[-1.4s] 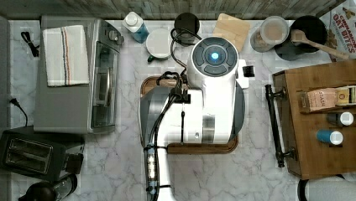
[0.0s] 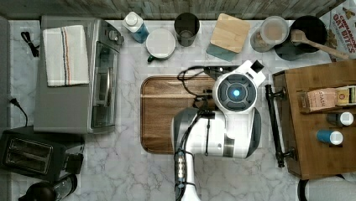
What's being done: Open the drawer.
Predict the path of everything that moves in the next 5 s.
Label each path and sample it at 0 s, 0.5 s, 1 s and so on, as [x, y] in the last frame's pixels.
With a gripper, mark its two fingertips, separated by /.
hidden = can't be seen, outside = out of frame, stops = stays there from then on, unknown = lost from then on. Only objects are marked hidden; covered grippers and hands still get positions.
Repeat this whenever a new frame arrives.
wooden drawer with black handle: [316, 119] [316, 119] [316, 119] [316, 119] [316, 119] [316, 119] [315, 119] [311, 120] [304, 122] [294, 123] [279, 126]
gripper: [243, 95]/[216, 94] [260, 100]/[234, 104] [267, 107]/[242, 111] [281, 104]/[255, 109] [287, 114]/[262, 118] [286, 113]/[261, 115] [278, 120]/[255, 122] [275, 129]/[253, 129] [268, 129]/[246, 130] [258, 130]/[235, 131] [236, 132]/[214, 134]

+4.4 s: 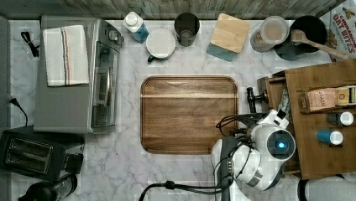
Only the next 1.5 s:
wooden drawer with black handle: [298, 123] [281, 125] [270, 127] [261, 129]
gripper: [261, 130]/[238, 131] [241, 132]/[219, 134] [222, 134]/[200, 135] [222, 134]/[200, 134]

